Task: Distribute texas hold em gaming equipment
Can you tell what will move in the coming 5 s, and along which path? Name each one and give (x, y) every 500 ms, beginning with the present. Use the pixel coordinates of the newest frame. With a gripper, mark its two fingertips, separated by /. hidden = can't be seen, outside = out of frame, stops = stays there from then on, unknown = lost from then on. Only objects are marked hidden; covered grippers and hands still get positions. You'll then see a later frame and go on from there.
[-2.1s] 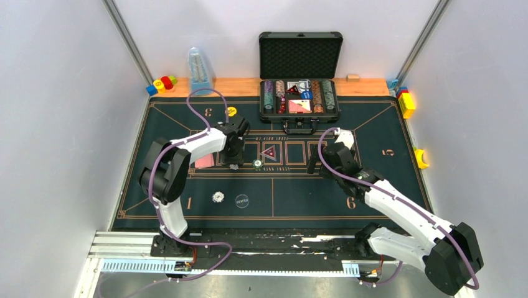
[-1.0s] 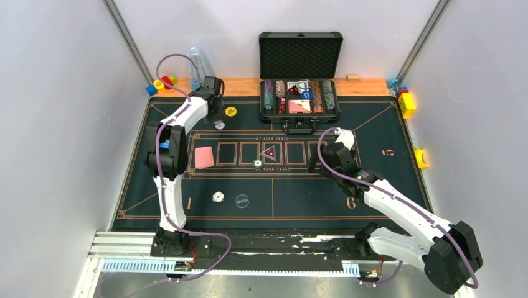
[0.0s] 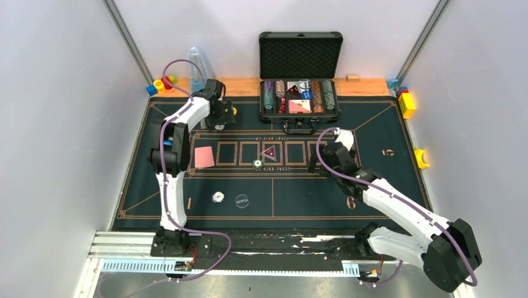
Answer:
green poker chip: (257, 164) (257, 164) (257, 164) (257, 164) (257, 164) (257, 164) (255, 163) (245, 170) (232, 188) stops
left gripper: (207, 128)/(233, 123) (222, 141)/(247, 140) (238, 154)/(261, 158) (246, 160)/(266, 165) (250, 162)/(264, 165) (251, 162)/(263, 165) (249, 161)/(261, 164) (239, 169)/(251, 171) (224, 188)/(239, 188) (227, 182)/(248, 182) (236, 168)/(261, 170)

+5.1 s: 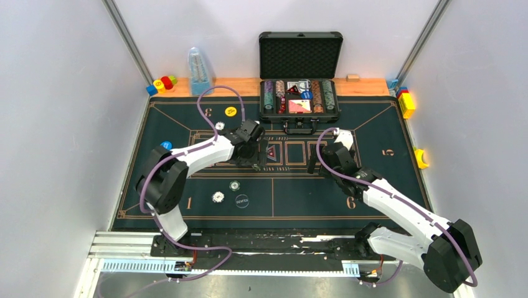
green poker chip: (256, 164) (256, 164) (255, 164) (254, 164) (254, 163) (250, 160) (207, 151) (182, 149) (180, 149) hidden hidden
left gripper: (238, 165)/(264, 166) (243, 164)/(263, 166) (246, 163)/(262, 165) (248, 163)/(261, 165) (248, 162)/(260, 164) (244, 159)/(256, 161) (202, 153)/(213, 149) (175, 152)/(191, 140) (188, 144)/(209, 130) (216, 144)/(237, 138) (236, 160)/(258, 162)

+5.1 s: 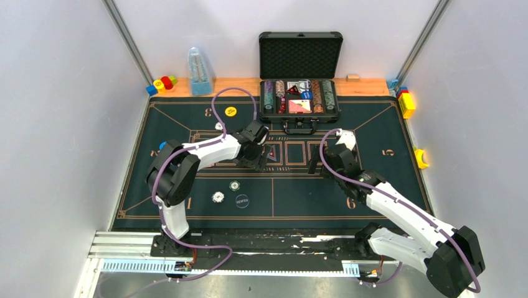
green poker chip: (256, 165) (256, 165) (254, 164) (252, 159) (242, 141) (234, 126) stops
left gripper: (242, 165)/(264, 169) (248, 162)/(262, 167) (248, 162)/(260, 166) (246, 158)/(258, 160) (237, 140)/(248, 142) (229, 126)/(240, 127) (225, 126)/(248, 125) (206, 148)/(230, 146) (191, 162)/(216, 155) stops

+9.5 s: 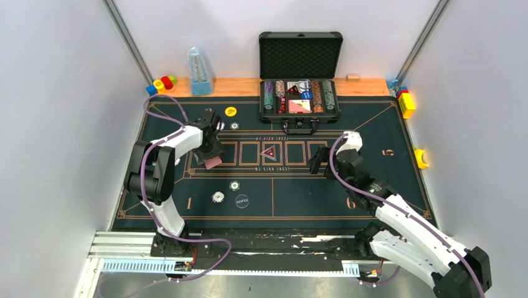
red-backed card deck: (210, 158) (209, 157) (217, 159) (233, 164) (248, 169) (256, 170) (259, 169) stops
left gripper: (200, 162)/(223, 153) (198, 163)/(221, 155) (205, 162)/(228, 159) (222, 165)/(243, 166) (237, 169)/(256, 172) (245, 169)/(263, 175) (248, 167)/(265, 173) (250, 165)/(267, 172) stops
right gripper: (314, 174)/(328, 177) (311, 173)/(326, 176) (289, 162)/(304, 165) (272, 155)/(291, 159) (265, 154)/(280, 160) (265, 154)/(275, 164) (266, 153)/(274, 165) (268, 152)/(274, 166) stops

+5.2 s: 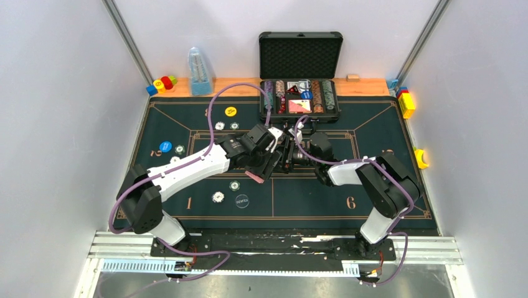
red-backed card deck: (262, 168) (261, 171) (259, 176) (257, 179) stops
left gripper: (252, 165)/(269, 174) (251, 167)/(268, 177) (250, 172)/(267, 183) (248, 174)/(263, 187) (246, 175)/(260, 188) stops
right gripper: (272, 152)/(276, 169) (274, 153)/(278, 170) (276, 152)/(279, 170) (272, 154)/(276, 172) (267, 157)/(271, 173) (267, 158)/(270, 172) (266, 161)/(269, 170) (267, 163)/(269, 168) (270, 163)/(272, 167) (273, 162)/(274, 166) (277, 162)/(278, 166)

